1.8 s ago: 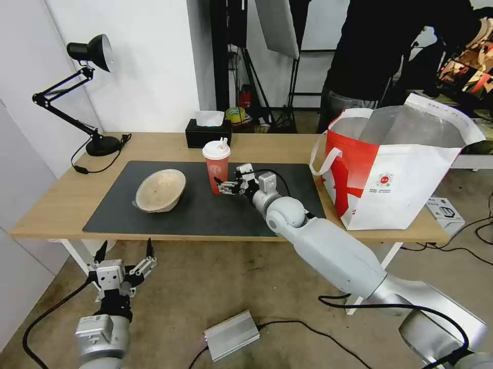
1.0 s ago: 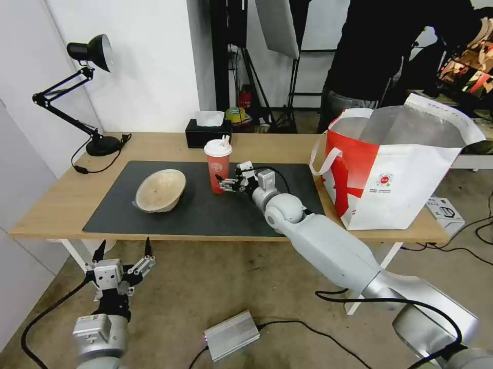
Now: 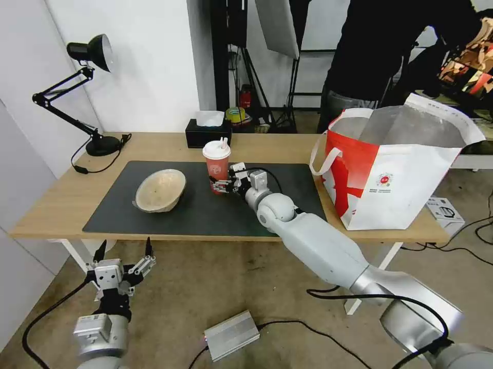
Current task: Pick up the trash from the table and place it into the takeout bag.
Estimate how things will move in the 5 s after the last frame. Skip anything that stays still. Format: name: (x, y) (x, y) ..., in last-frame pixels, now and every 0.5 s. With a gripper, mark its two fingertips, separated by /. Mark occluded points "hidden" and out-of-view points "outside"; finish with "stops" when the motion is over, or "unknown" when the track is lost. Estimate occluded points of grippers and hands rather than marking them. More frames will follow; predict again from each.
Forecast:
red paper cup with white lid: (217, 165) (219, 164) (221, 164) (223, 162) (224, 158) (226, 138) (238, 106) (263, 69) (298, 41) (338, 38) (373, 58)
robot's left gripper: (104, 244)/(150, 239) (105, 245)/(150, 240) (106, 245)/(151, 240) (106, 244)/(151, 240) (105, 244)/(150, 239) (106, 242)/(151, 238) (106, 243)/(152, 242) (109, 245)/(155, 247) (112, 243)/(157, 246) (114, 243)/(159, 245) (116, 243)/(160, 245)
robot's right gripper: (235, 169)/(210, 178) (228, 168)/(204, 177) (226, 168)/(208, 174) (220, 170)/(216, 172) (221, 167)/(220, 167) (220, 145)/(219, 146) (227, 118)/(225, 119) (251, 84)/(249, 85) (292, 46)/(290, 47) (335, 54)/(333, 55) (367, 75)/(366, 77)

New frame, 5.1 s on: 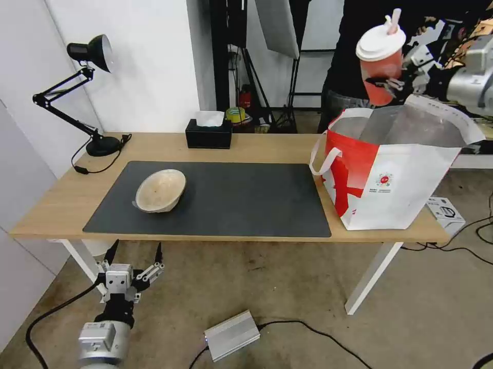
red paper cup with white lid: (381, 62) (395, 77) (391, 101) (387, 116) (371, 128) hidden hidden hidden hidden hidden hidden
robot's right gripper: (372, 78)/(370, 80) (385, 92)/(384, 94) (382, 114)/(381, 115) (379, 127)/(379, 128) (388, 125)/(380, 137) (397, 115)/(380, 140) (396, 86)/(373, 112) (370, 45)/(340, 70) (383, 29)/(338, 50) (418, 66)/(366, 82) (400, 130)/(351, 143)

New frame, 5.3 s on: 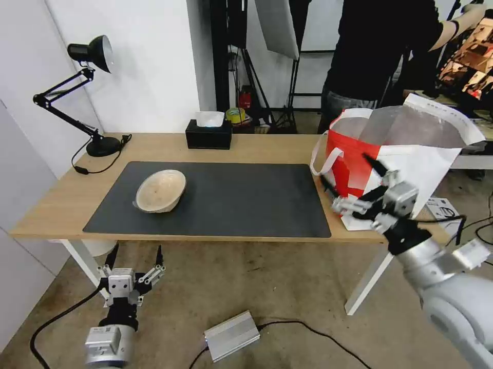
robot's left gripper: (116, 247)/(161, 248) (115, 248)/(160, 248) (118, 250)/(162, 249) (118, 250)/(162, 250) (116, 251)/(160, 250) (115, 252)/(159, 250) (114, 252)/(158, 251) (113, 251)/(157, 250) (112, 251)/(156, 249) (101, 234)/(149, 235) (106, 204)/(155, 215)
robot's right gripper: (359, 158)/(319, 180) (348, 192)/(311, 213) (369, 207)/(328, 218) (378, 220)/(335, 226) (382, 234)/(338, 237) (387, 241)/(344, 243) (390, 241)/(347, 243) (389, 242)/(347, 245) (390, 243)/(348, 245) (391, 242)/(349, 244) (385, 238)/(343, 241)

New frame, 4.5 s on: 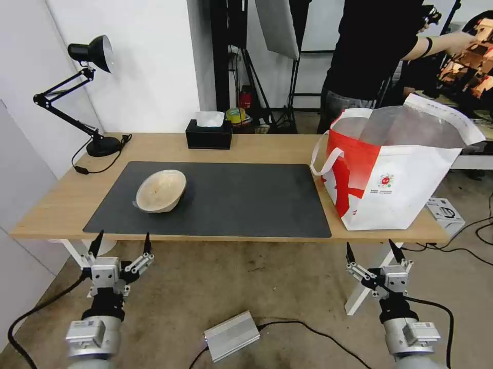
robot's left gripper: (101, 234)/(149, 235) (106, 204)/(155, 215) (133, 197)/(172, 217) (125, 196)/(159, 217) (120, 193)/(153, 214) (124, 192)/(155, 213) (130, 190)/(160, 212) (133, 190)/(162, 211) (137, 188)/(165, 209) (139, 186)/(167, 207) (147, 186)/(174, 207)
robot's right gripper: (391, 242)/(349, 244) (385, 238)/(343, 241) (384, 237)/(342, 240) (383, 235)/(342, 238) stops

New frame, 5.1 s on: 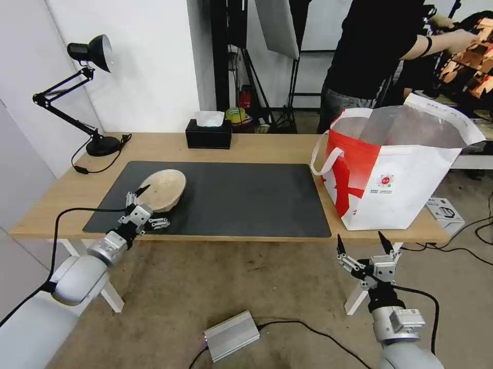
beige disposable bowl: (160, 191) (160, 191) (160, 191) (159, 190) (159, 184) (161, 173) (163, 162) (181, 135) (219, 114) (271, 100) (309, 97)
robot's left gripper: (149, 186)/(175, 207) (151, 191)/(176, 211) (144, 188)/(170, 209) (151, 191)/(167, 203) (162, 199)/(162, 200) (163, 200)/(163, 200) (168, 181)/(168, 181) (185, 156)/(185, 156) (221, 133)/(221, 133) (271, 121)/(271, 121) (307, 117)/(307, 117)
robot's right gripper: (380, 234)/(339, 236) (380, 234)/(339, 237) (380, 235)/(339, 237) (379, 236)/(338, 238) (379, 236)/(338, 238) (379, 236)/(339, 238) (378, 234)/(337, 237) (374, 233)/(333, 235) (367, 234)/(327, 237) (367, 237)/(327, 240) (372, 239)/(331, 242)

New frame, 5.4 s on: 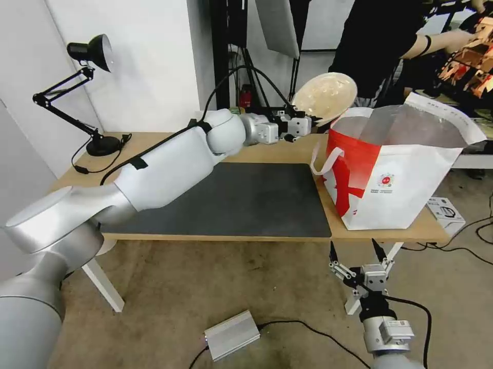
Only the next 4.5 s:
beige disposable bowl: (324, 100) (347, 93) (372, 87) (383, 90) (389, 94) (395, 99) (394, 116) (394, 133) hidden hidden
robot's left gripper: (321, 120)/(321, 120) (342, 116)/(342, 116) (363, 112)/(363, 112) (372, 112)/(372, 112) (379, 119)/(379, 119) (384, 125)/(384, 125) (383, 130)/(383, 131) (386, 126)/(386, 127) (396, 113)/(390, 131) (399, 101)/(385, 141)

